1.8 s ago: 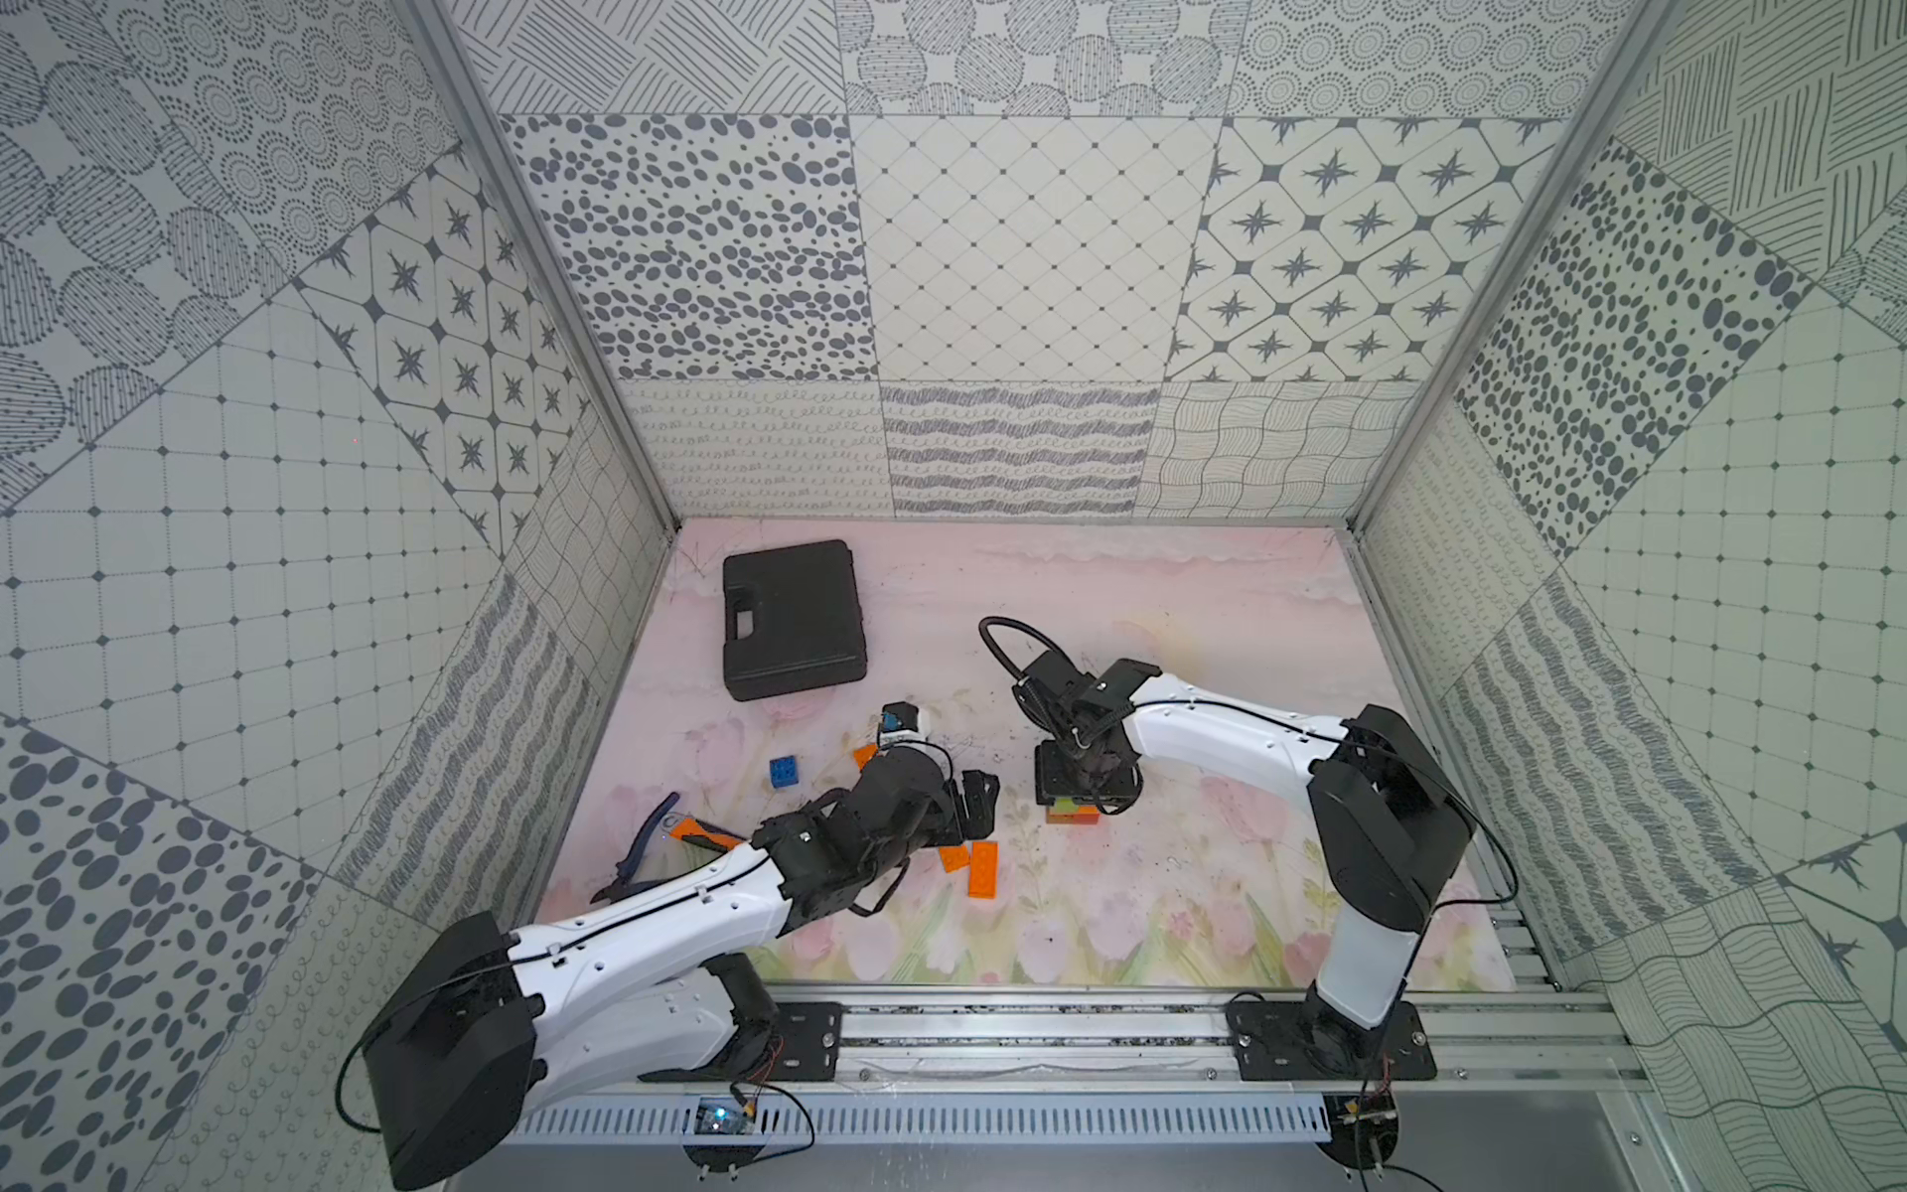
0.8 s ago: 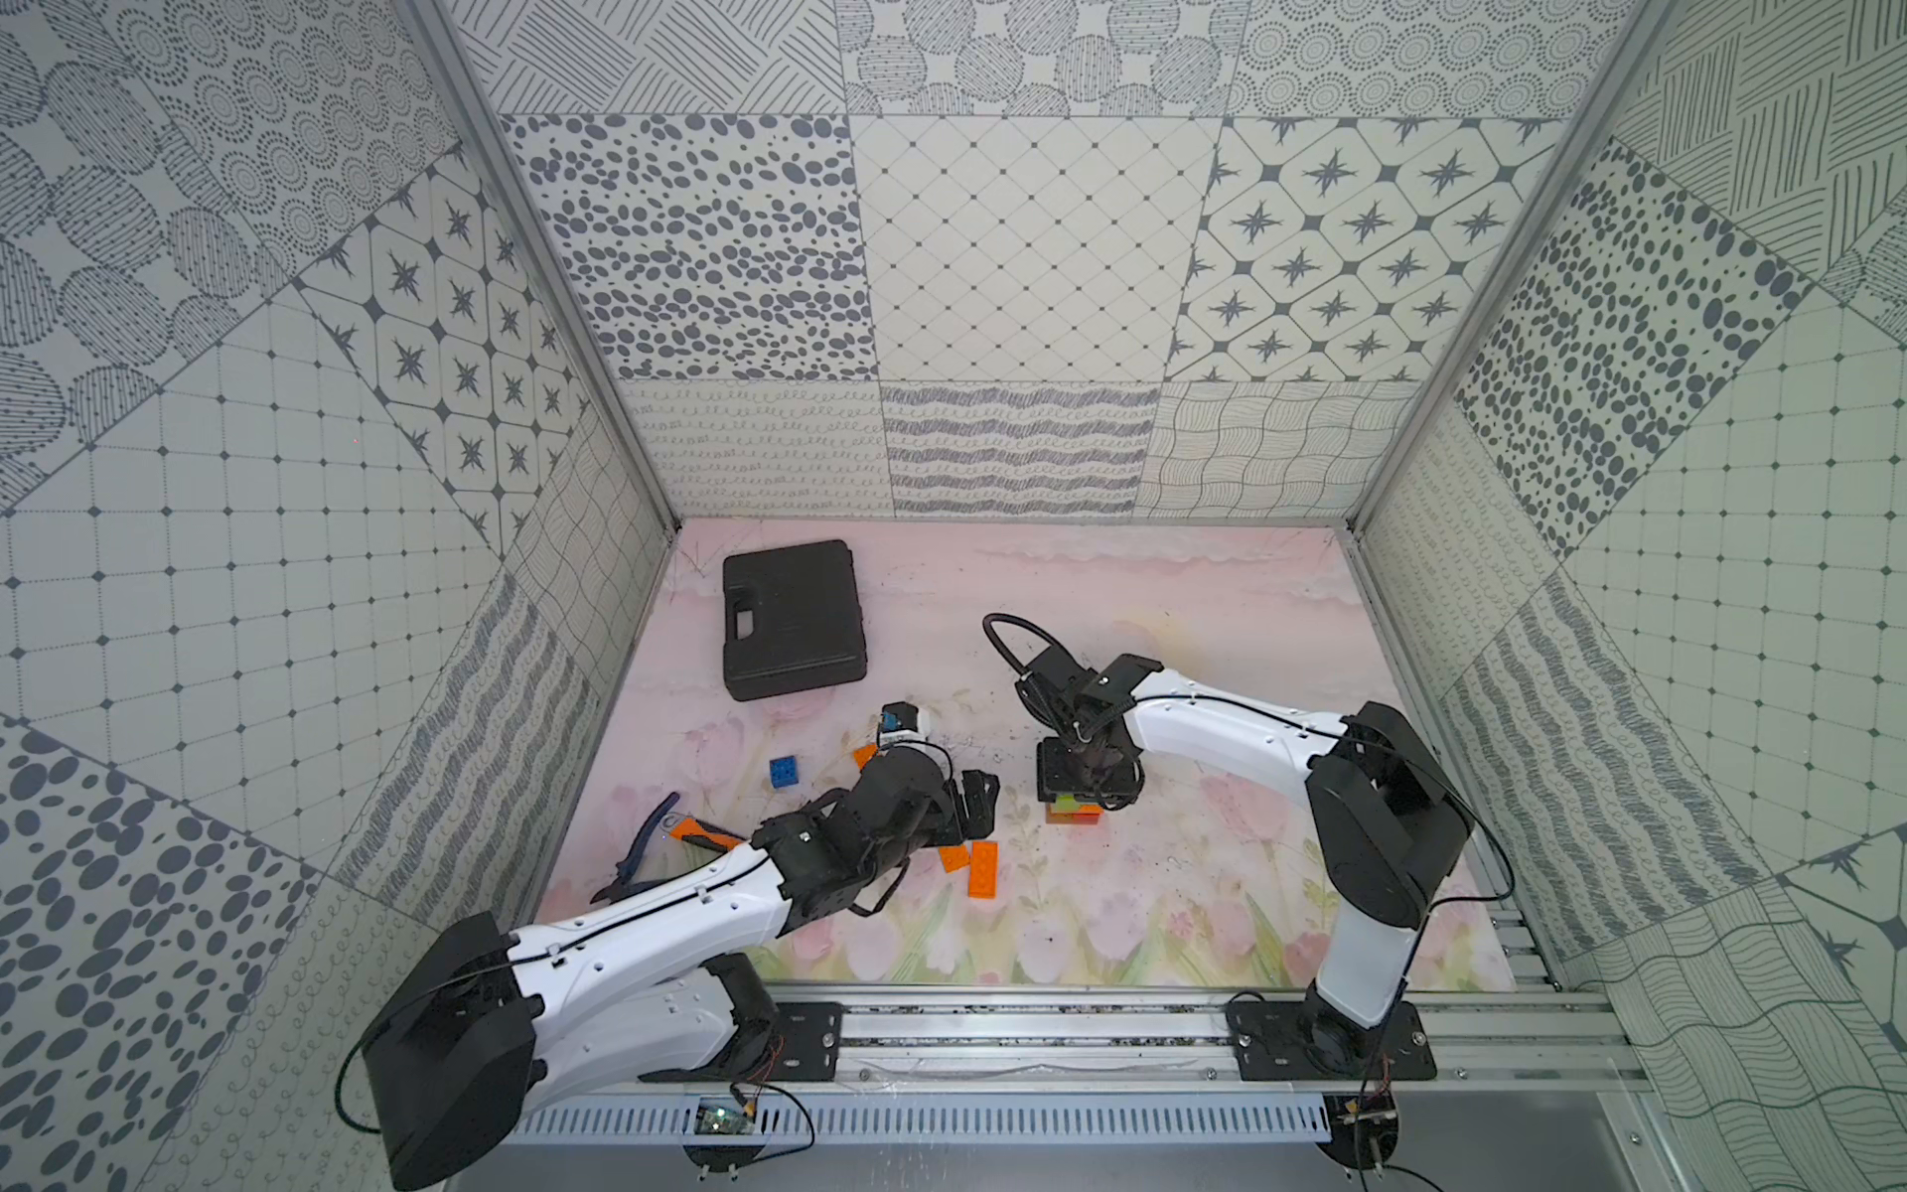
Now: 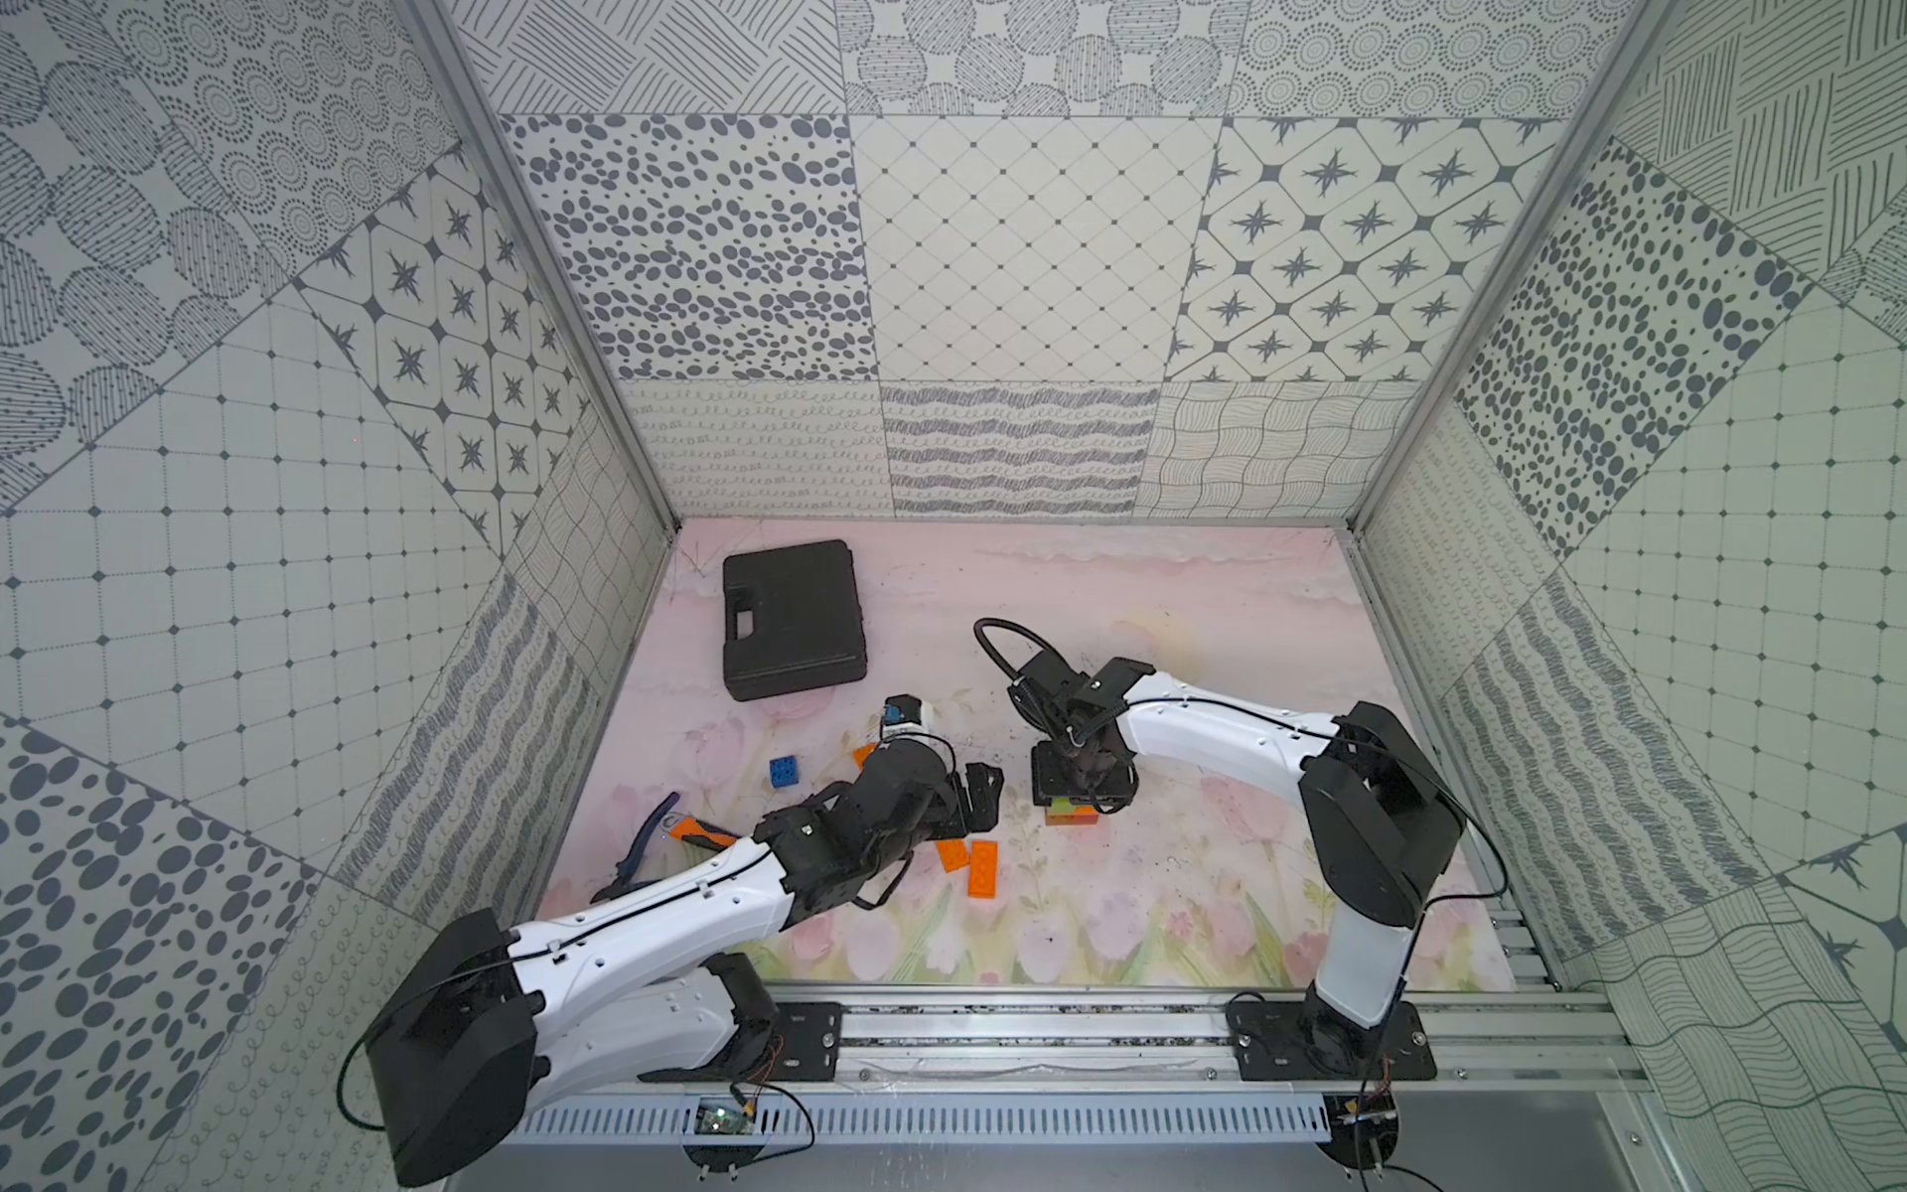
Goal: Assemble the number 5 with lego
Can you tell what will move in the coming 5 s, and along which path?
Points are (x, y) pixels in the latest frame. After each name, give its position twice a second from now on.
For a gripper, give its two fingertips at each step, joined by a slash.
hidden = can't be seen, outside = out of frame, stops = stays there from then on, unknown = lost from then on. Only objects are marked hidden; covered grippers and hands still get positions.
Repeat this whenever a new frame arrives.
green and orange lego stack: (1073, 805) (1073, 805) (1073, 805) (1073, 805) (1073, 805) (1072, 804) (1070, 802) (1070, 791) (1064, 766) (1042, 752) (1043, 736)
robot's right gripper: (1047, 798)/(1097, 799) (1046, 799)/(1097, 800) (1046, 801)/(1097, 800) (1047, 800)/(1097, 799) (1041, 802)/(1104, 799) (1054, 769)/(1109, 742) (1065, 812)/(1090, 765) (1067, 800)/(1082, 774) (1064, 763)/(1076, 748) (1044, 752)/(1052, 738) (1036, 716)/(1045, 698)

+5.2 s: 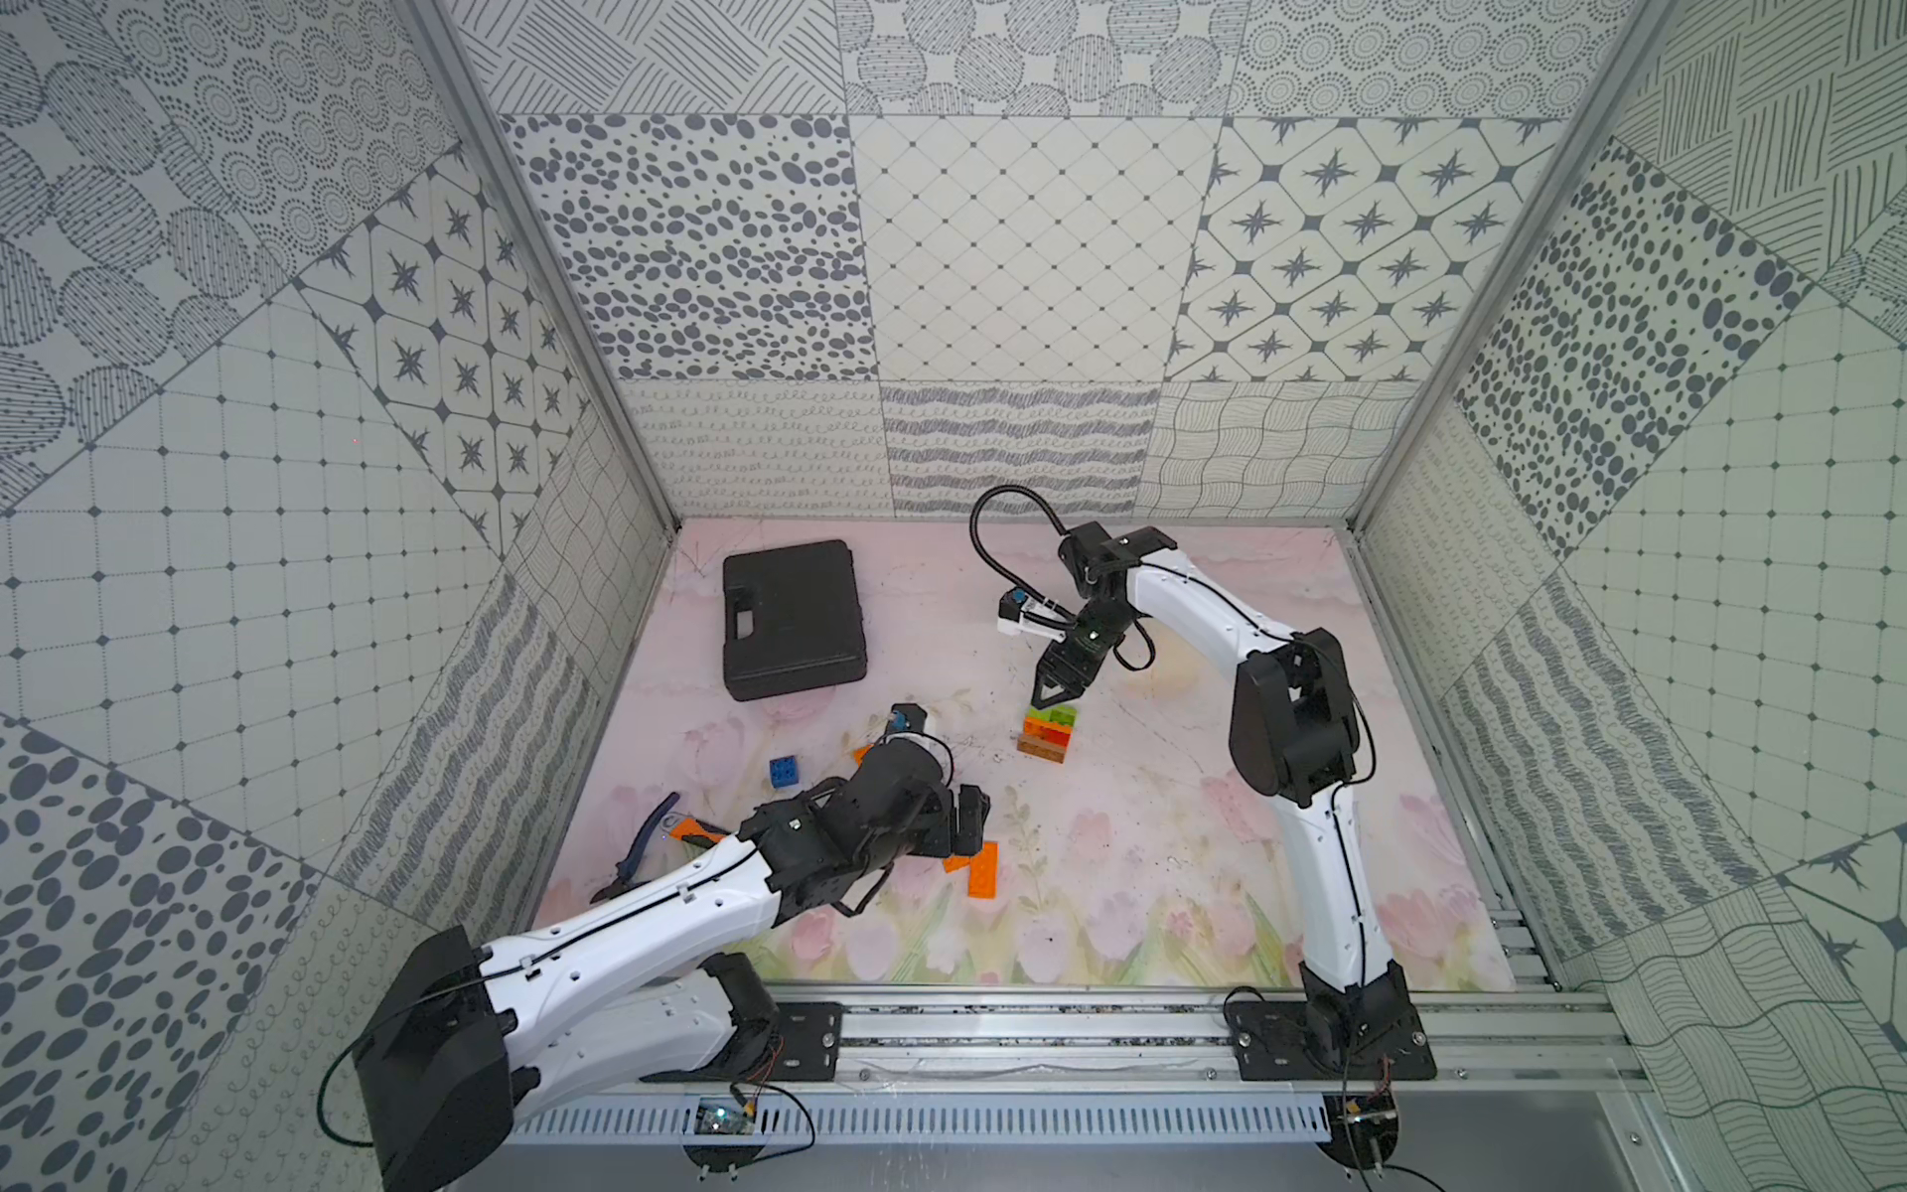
long orange lego brick: (983, 867) (983, 867) (983, 867) hidden hidden hidden hidden hidden (1064, 769) stops
robot's left gripper: (914, 799)/(987, 803) (881, 789)/(945, 777) (854, 781)/(904, 761) (859, 805)/(914, 785) (805, 824)/(861, 788) (794, 827)/(849, 787) (795, 831)/(848, 792) (883, 803)/(930, 776) (1000, 791)/(1036, 784) (1045, 777)/(1076, 780) (1046, 778)/(1065, 781)
robot's right gripper: (1036, 704)/(1047, 684) (1062, 711)/(1112, 693) (995, 831)/(1061, 803) (985, 870)/(1043, 857) (958, 881)/(1014, 870) (978, 875)/(1018, 868) (991, 861)/(1016, 857) (1026, 803)/(1047, 808) (1058, 753)/(1074, 766) (1048, 750)/(1063, 765) (1037, 754)/(1052, 768)

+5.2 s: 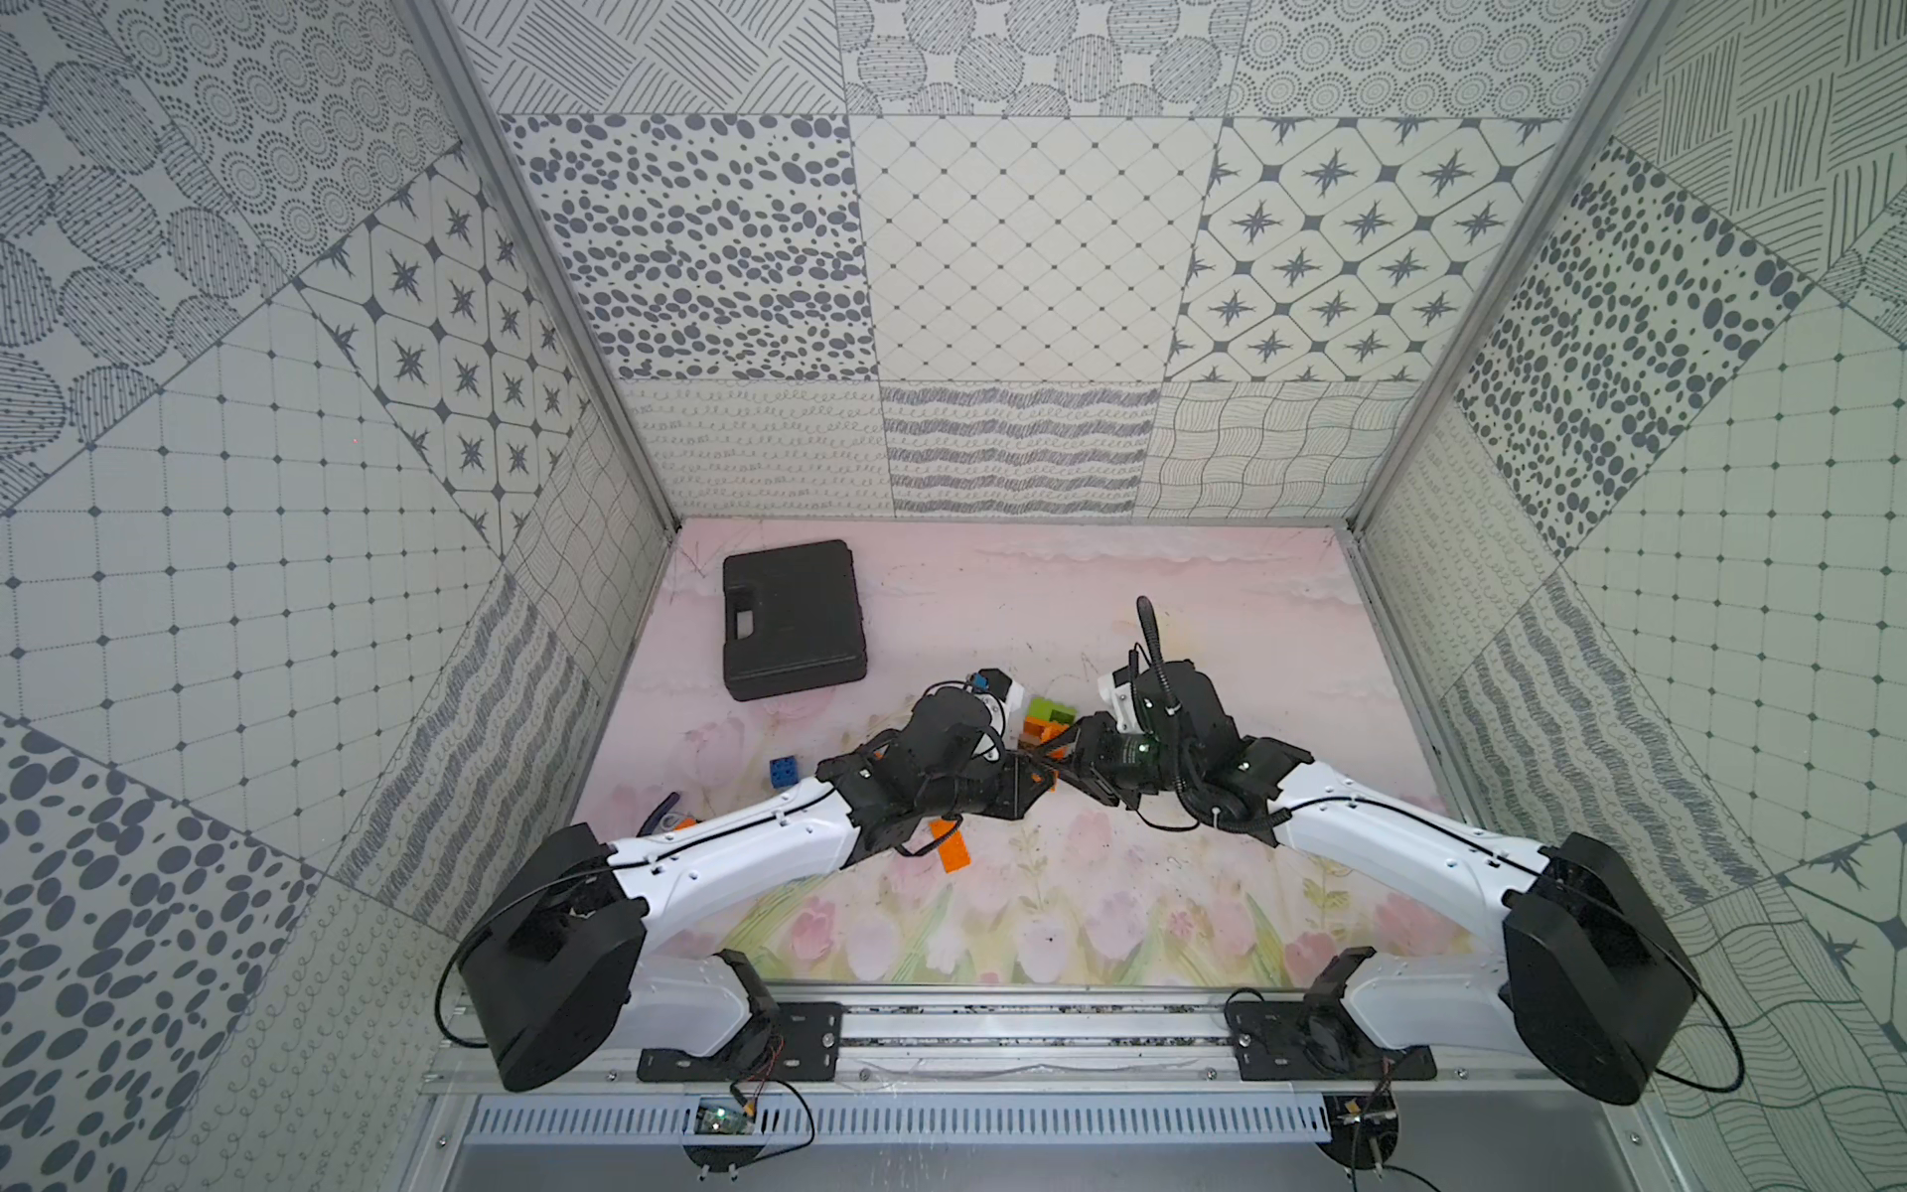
long orange lego brick: (1049, 763) (1037, 756) (1046, 783) (1065, 826) (1068, 839) (1064, 844) hidden hidden hidden hidden (1052, 846)
robot's left gripper: (1042, 779)/(1053, 780) (1026, 774)/(1037, 777) (1031, 816)/(1040, 827) (1043, 838)/(1046, 851) (1048, 838)/(1049, 851) (1046, 854)/(1047, 883) (979, 786)/(1013, 830) (841, 766)/(913, 773) (832, 778)/(906, 776) stops
robot's right gripper: (1034, 755)/(1049, 770) (1036, 752)/(1073, 783) (1144, 756)/(1194, 805) (1158, 784)/(1202, 839) (1149, 785)/(1192, 841) (1144, 791)/(1190, 845) (1065, 815)/(1130, 824) (1029, 864)/(1094, 837) (1038, 861)/(1084, 845) (1025, 839)/(1075, 841) (1028, 846)/(1080, 845)

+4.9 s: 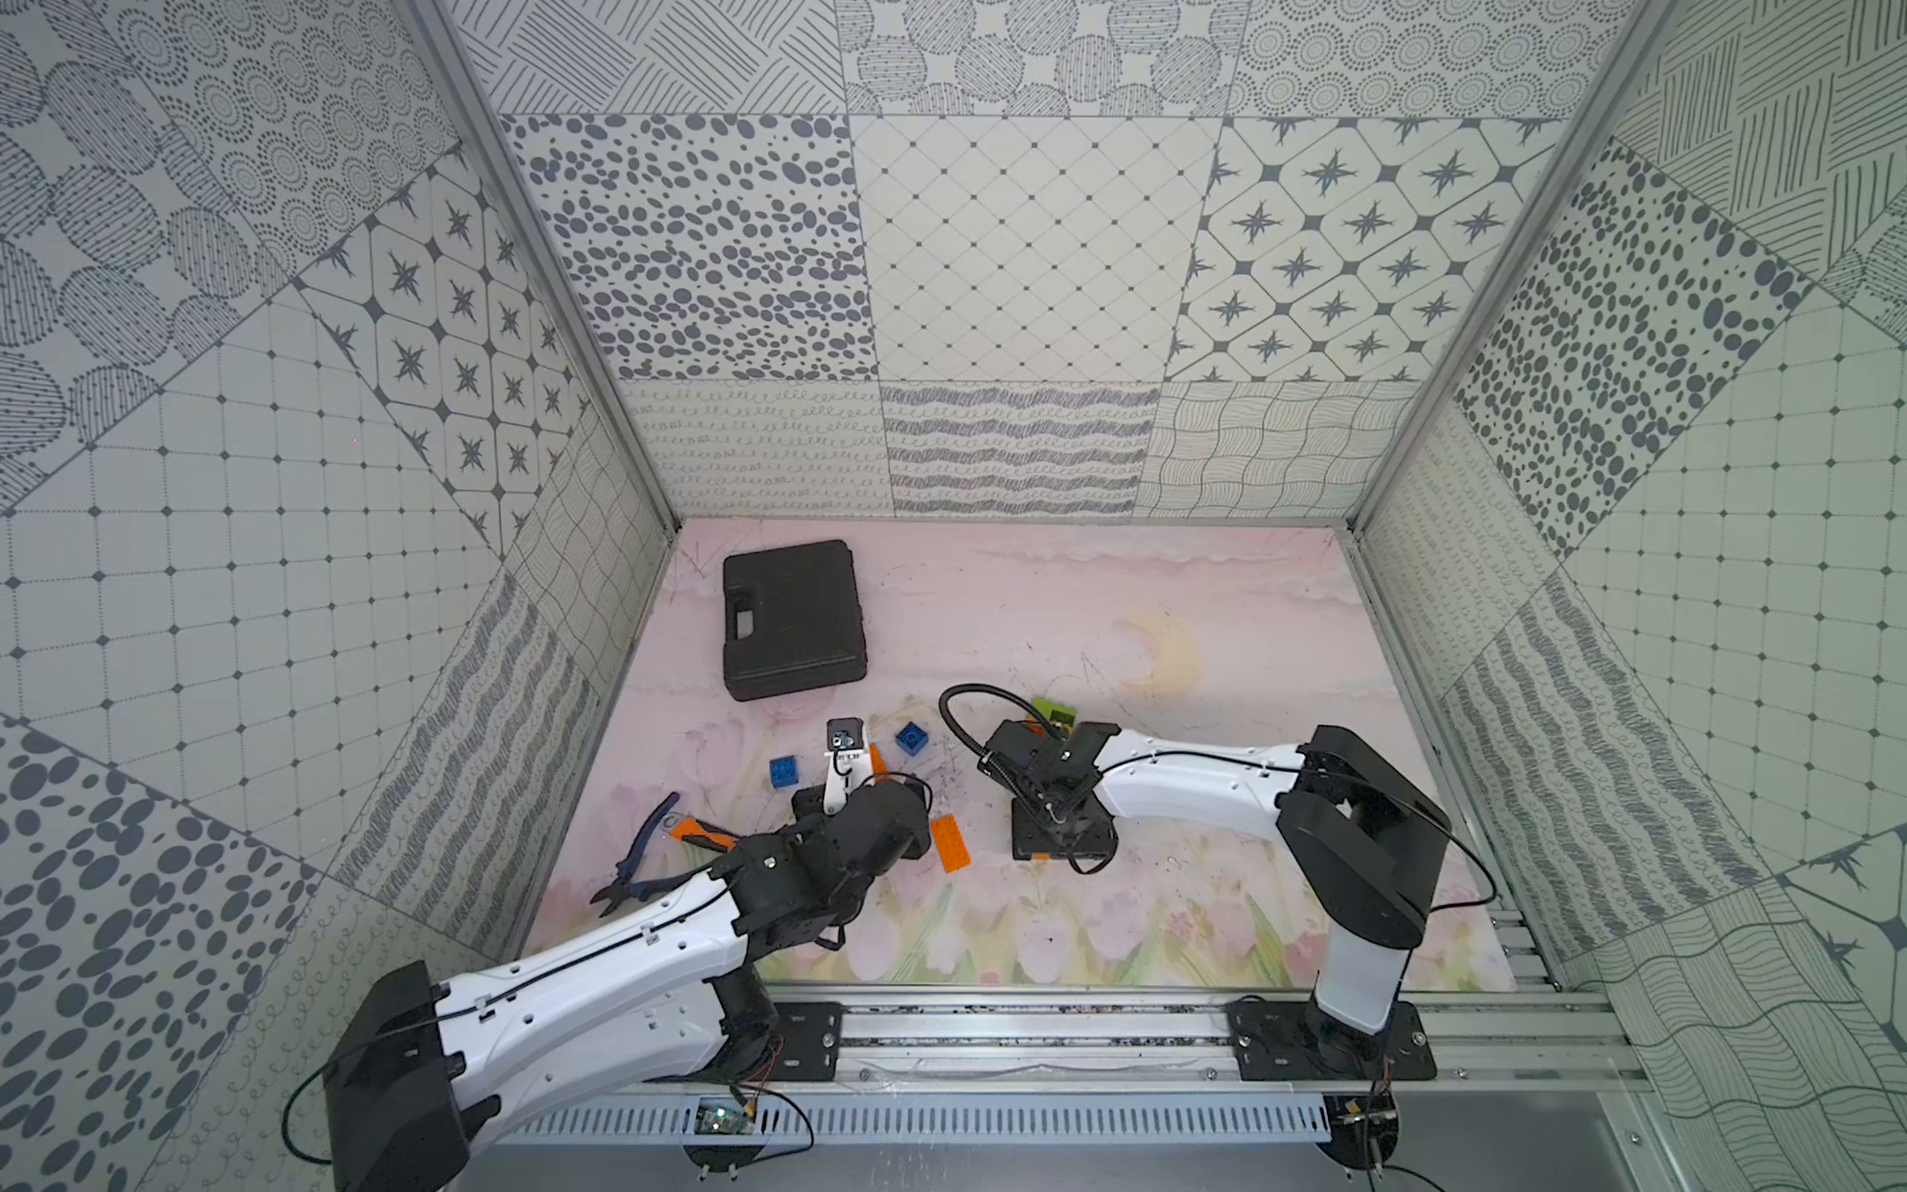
small blue lego brick: (912, 736) (912, 736) (912, 736) (912, 736) (912, 736) hidden hidden hidden (977, 726) (1006, 717) (1020, 723)
robot's left gripper: (837, 785)/(913, 780) (836, 785)/(912, 779) (811, 788)/(886, 770) (831, 775)/(887, 754) (885, 740)/(930, 715) (894, 746)/(929, 719) (899, 749)/(918, 734) (920, 744)/(938, 727) (974, 730)/(987, 711) (1000, 722)/(1010, 704) (1018, 728)/(1028, 711)
robot's right gripper: (1028, 845)/(1080, 845) (1020, 843)/(1090, 841) (973, 826)/(1038, 821) (974, 812)/(1046, 804) (1031, 796)/(1102, 797) (1040, 787)/(1111, 793) (1041, 791)/(1112, 798) (1072, 767)/(1140, 781) (1062, 757)/(1107, 731) (1050, 768)/(1078, 733) (1052, 773)/(1073, 733)

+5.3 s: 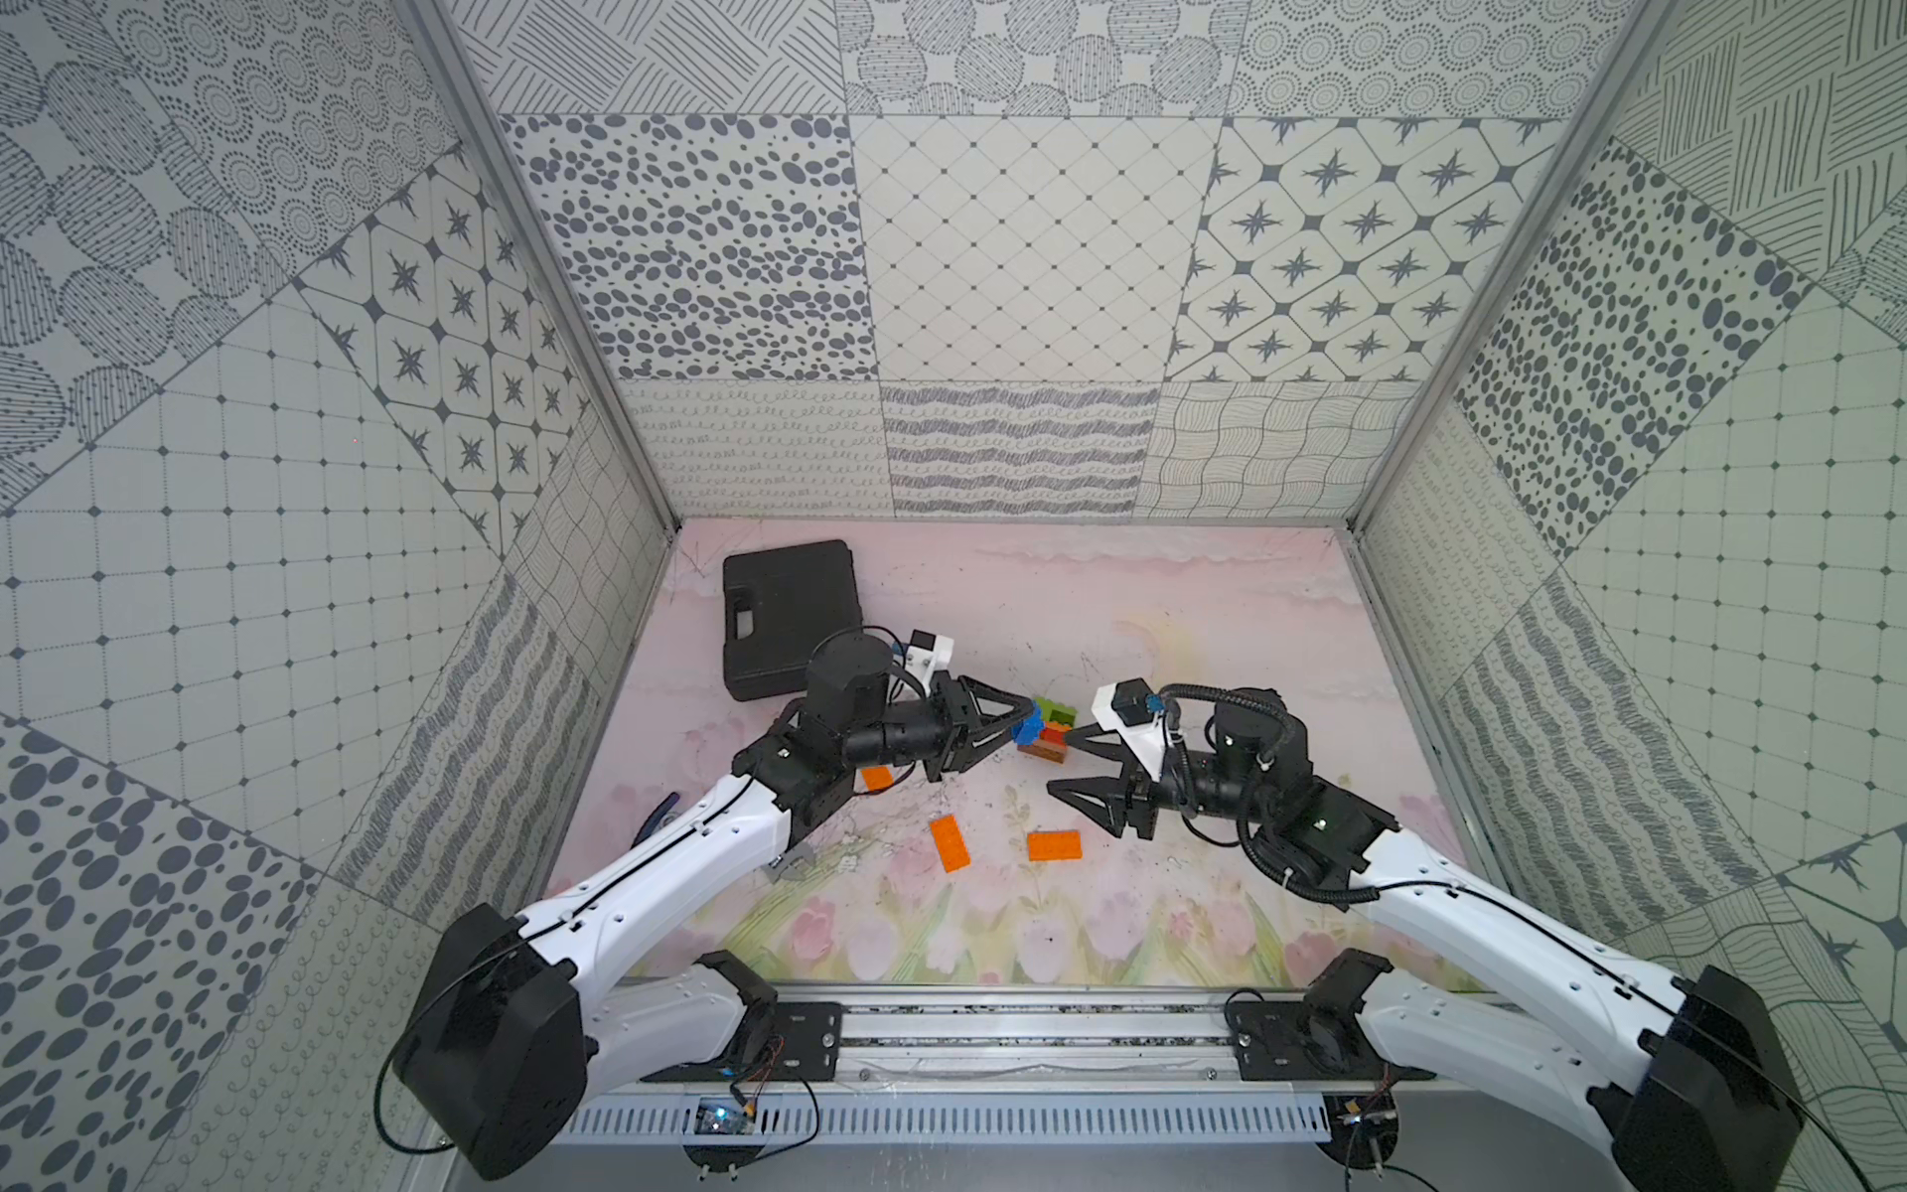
small blue lego brick: (1028, 727) (1034, 727) (1040, 724) (1053, 726) (1083, 743) (1116, 795) (1132, 828) hidden (1138, 858) stops
robot's left gripper: (1022, 726)/(1031, 709) (1026, 728)/(1035, 710) (1035, 730)/(1043, 712) (1035, 737)/(1046, 710) (996, 752)/(1035, 711) (953, 760)/(1019, 745) (933, 759)/(1007, 755) (923, 758)/(997, 756) (917, 759)/(992, 757) stops
robot's right gripper: (1049, 787)/(1064, 741) (1046, 761)/(1054, 716) (1031, 743)/(1034, 716) (1033, 743)/(1036, 721) (1070, 757)/(1081, 742) (1120, 821)/(1140, 819) (1124, 845)/(1146, 844) (1123, 854)/(1147, 852) (1118, 852)/(1156, 850) (1104, 841)/(1171, 841) (1120, 815)/(1194, 826)

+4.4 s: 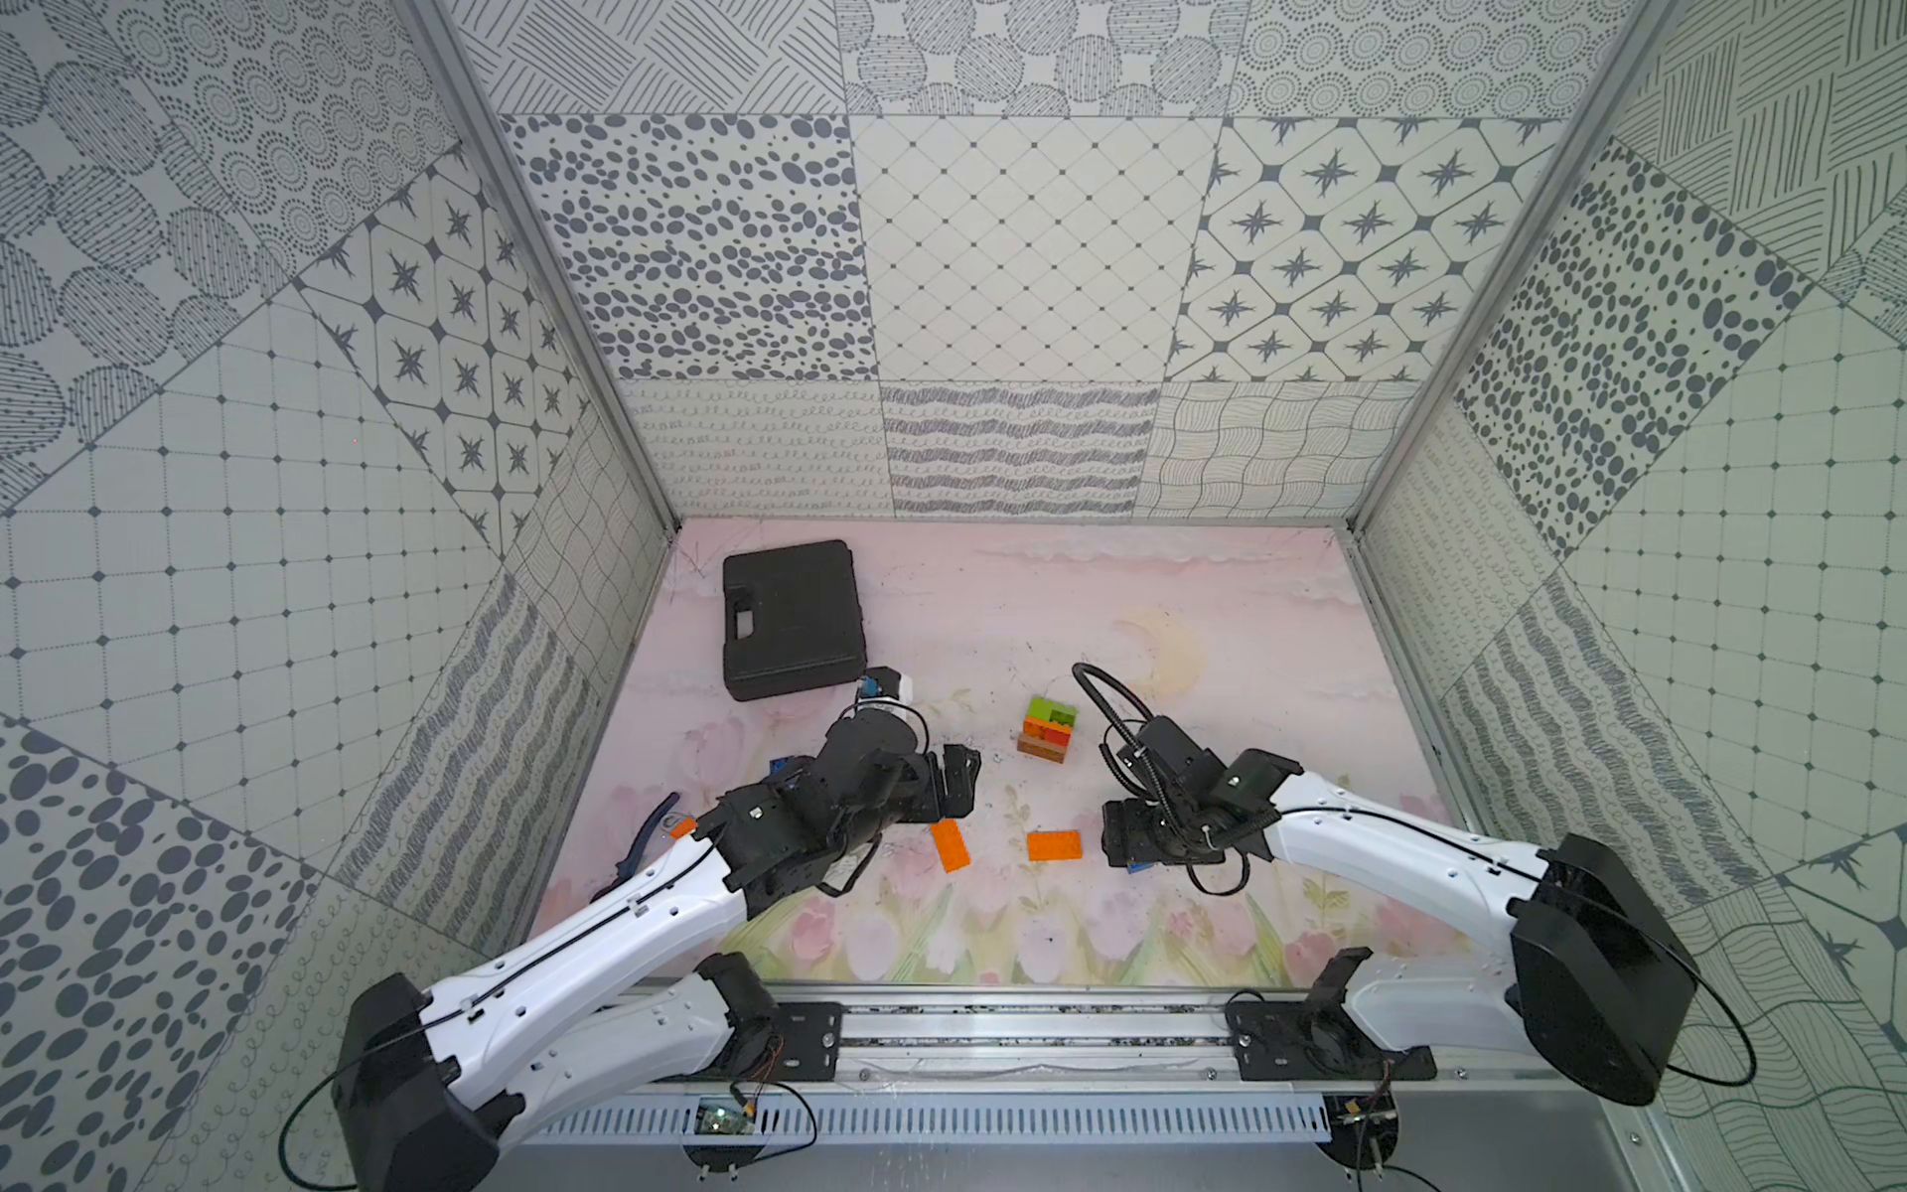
robot's right gripper: (1104, 844)/(1168, 843) (1119, 815)/(1194, 824) (1109, 830)/(1181, 842) (1101, 841)/(1172, 845) (1118, 846)/(1172, 850) (1117, 852)/(1151, 853) (1118, 851)/(1147, 851) (1118, 849)/(1143, 850) (1070, 829)/(1095, 831) (1057, 836)/(1082, 837) (1053, 837)/(1078, 838)

